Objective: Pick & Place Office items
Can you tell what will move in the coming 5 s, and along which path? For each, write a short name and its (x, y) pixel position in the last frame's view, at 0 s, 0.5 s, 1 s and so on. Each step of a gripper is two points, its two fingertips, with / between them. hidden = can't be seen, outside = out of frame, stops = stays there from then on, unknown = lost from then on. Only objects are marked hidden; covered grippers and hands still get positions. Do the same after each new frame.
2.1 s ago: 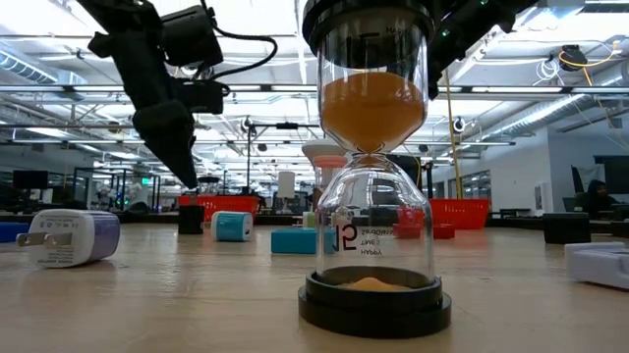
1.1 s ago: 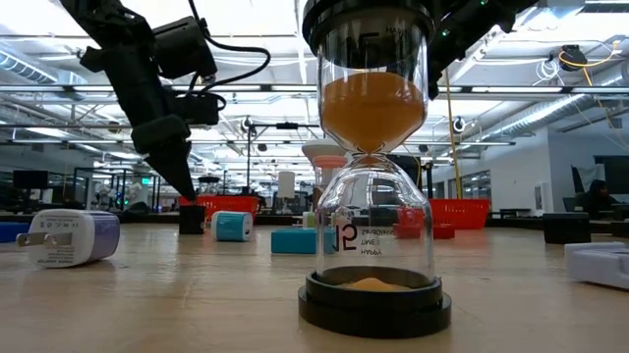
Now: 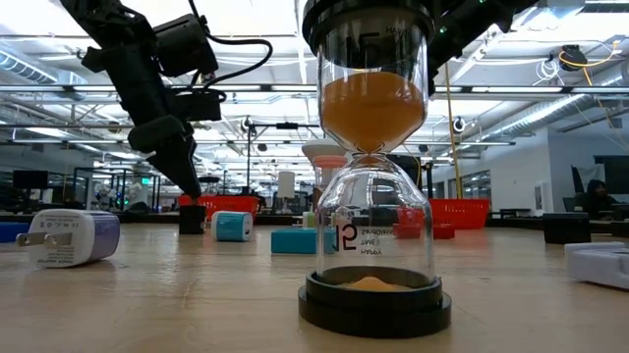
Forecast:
black USB wall charger: (192, 219) (198, 213) (216, 218) hidden hidden (260, 223) (260, 223) (265, 211) (273, 188) (290, 119) (309, 77)
robot's left gripper: (200, 197)/(199, 198) (212, 187)/(212, 187) (230, 165)/(230, 165) (231, 194)/(212, 208) (228, 218)/(211, 233) (233, 192)/(231, 192) (252, 186)/(264, 175) (247, 223)/(270, 219) (261, 193)/(268, 190) (283, 113)/(289, 110) (300, 76)/(306, 72)
robot's right gripper: (371, 99)/(372, 100) (371, 99)/(372, 100) (370, 99)/(372, 100) (370, 98)/(371, 99) (369, 95)/(370, 97) (369, 95)/(370, 97) (369, 95)/(370, 97) (369, 96)/(370, 97) (369, 95)/(370, 97) (359, 93)/(364, 102) (324, 44)/(333, 81)

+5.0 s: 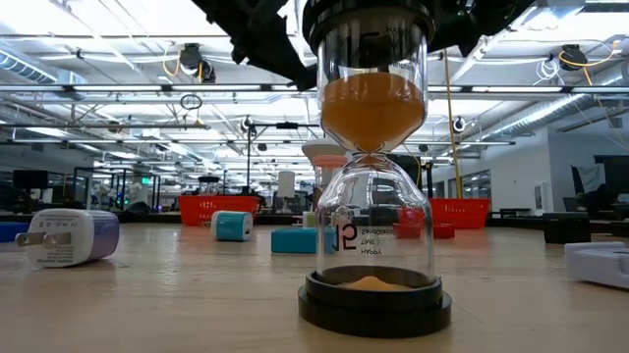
robot's left gripper: (300, 76)/(306, 72) (300, 74)/(305, 70) (294, 60)/(305, 46) (302, 2)/outside outside outside (281, 17)/(287, 5) (280, 148)/(289, 138) (269, 218)/(282, 213) (287, 207)/(301, 200) (316, 183)/(327, 177)
robot's right gripper: (324, 44)/(333, 81) (309, 59)/(316, 86) (308, 42)/(310, 61) outside/(311, 11) outside outside (328, 5)/(328, 39) (408, 84)/(409, 85) (414, 88)/(415, 89) stops

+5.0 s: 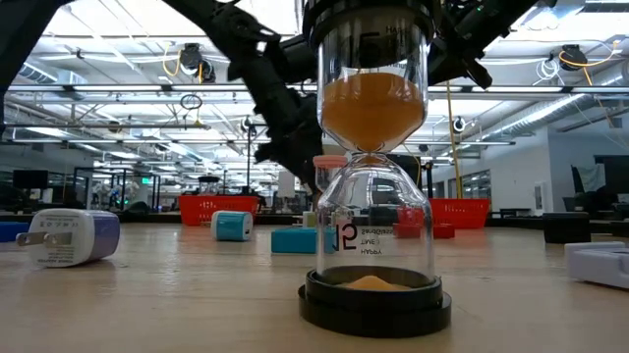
robot's left gripper: (316, 183)/(327, 177) (345, 197)/(355, 194) (346, 210)/(358, 207) (346, 211)/(358, 209) (347, 211)/(361, 208) (346, 212)/(363, 207) (352, 139)/(358, 136) (310, 97)/(311, 97) (256, 80)/(256, 78) stops
robot's right gripper: (414, 88)/(415, 89) (414, 88)/(415, 89) (414, 88)/(415, 89) (414, 88)/(415, 88) (413, 87)/(414, 88) (412, 85)/(412, 86) (414, 88)/(415, 89) (418, 96)/(419, 97) (390, 133)/(393, 138) (362, 178)/(361, 182) (360, 210)/(350, 208)

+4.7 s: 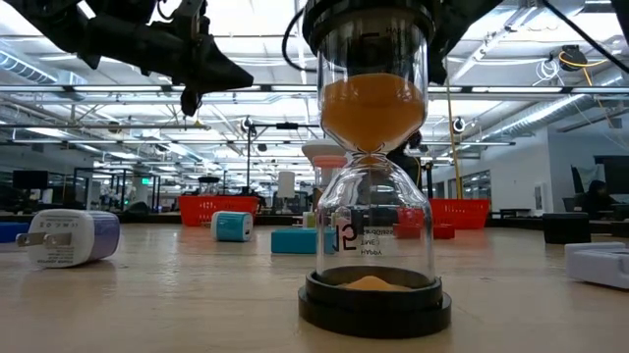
robot's right gripper: (362, 191)/(355, 191) (350, 209)/(341, 207) (366, 204)/(356, 202) (360, 203)/(354, 202) (353, 213)/(352, 213) (357, 221)/(359, 222) (350, 214)/(358, 219) (343, 213)/(348, 215) (387, 151)/(397, 156) (442, 171)/(454, 172) (449, 195)/(462, 196)

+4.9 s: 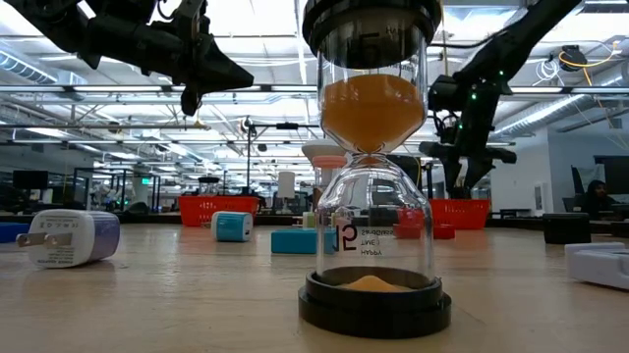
robot's left gripper: (254, 81)/(254, 78) (254, 81)/(254, 78) (254, 81)/(254, 78) (254, 81)/(254, 78) (254, 81)/(254, 78) (254, 81)/(254, 78) (254, 81)/(254, 78) (254, 81)/(254, 79) (256, 73)/(257, 70) (250, 53)/(250, 52) (250, 66)/(250, 65)
robot's right gripper: (450, 191)/(463, 192) (459, 207)/(473, 208) (457, 206)/(477, 207) (445, 158)/(457, 161) (389, 120)/(390, 121) (358, 94)/(359, 94) (352, 89)/(352, 89) (404, 108)/(404, 108) (441, 76)/(443, 78) (513, 72)/(519, 79) outside

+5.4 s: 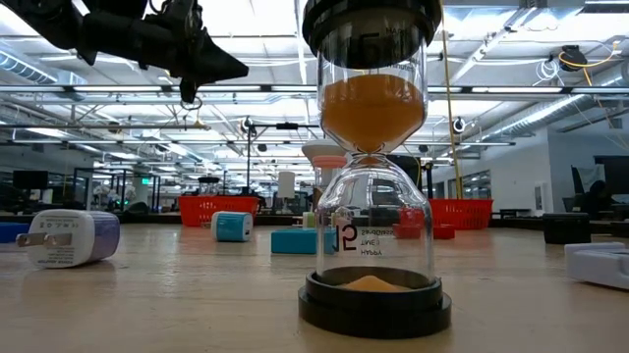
hourglass with blue sand: hidden hidden hidden hidden hidden hidden (291, 122) (274, 183) (267, 194) stops
robot's left gripper: (249, 70)/(249, 69) (249, 70)/(249, 69) (249, 72)/(249, 71) (247, 76)/(247, 75) (223, 72)/(223, 72) (221, 73)/(221, 73) (206, 83)/(207, 83) stops
robot's right gripper: outside outside outside outside (571, 93)/(559, 110) (386, 58)/(384, 75) (271, 114)/(282, 122) (269, 180)/(279, 182) (263, 187)/(273, 189) (257, 196)/(270, 197) (258, 108)/(273, 118)

